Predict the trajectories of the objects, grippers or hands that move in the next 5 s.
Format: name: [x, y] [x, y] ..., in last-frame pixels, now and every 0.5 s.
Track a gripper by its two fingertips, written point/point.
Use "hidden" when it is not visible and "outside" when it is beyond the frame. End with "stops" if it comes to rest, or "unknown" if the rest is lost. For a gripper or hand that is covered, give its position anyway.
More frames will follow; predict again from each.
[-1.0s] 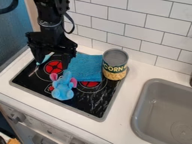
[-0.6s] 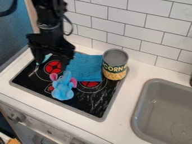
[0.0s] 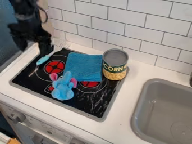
fork with light blue handle: [52, 53] [52, 53] [52, 53] [52, 53] [50, 52] [46, 48] [45, 46] [57, 63] [69, 80] [77, 93] [76, 100]
black robot gripper: [23, 51]/[44, 56] [27, 54]/[45, 59] [32, 57]/[49, 62] [38, 60]/[49, 63] [40, 61]/[48, 63] [35, 59]/[44, 62] [35, 59]/[46, 61] [50, 77]/[63, 77] [65, 95]/[80, 93] [73, 110]/[89, 109] [72, 118]/[87, 115]

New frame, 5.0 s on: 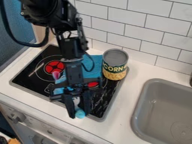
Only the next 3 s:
fork with light blue handle: [76, 100] [66, 89] [54, 77] [46, 69] [44, 60] [42, 56] [41, 55]
blue plush elephant: [63, 84] [57, 76] [49, 67] [41, 60] [38, 54] [37, 51] [37, 51]
folded blue cloth: [84, 67] [83, 65] [83, 64] stops
black robot gripper: [72, 118]/[87, 115] [66, 105]/[79, 102] [56, 87]/[68, 84] [50, 78]/[61, 73] [48, 68]/[58, 63] [46, 65]/[56, 60] [44, 66]/[55, 61]

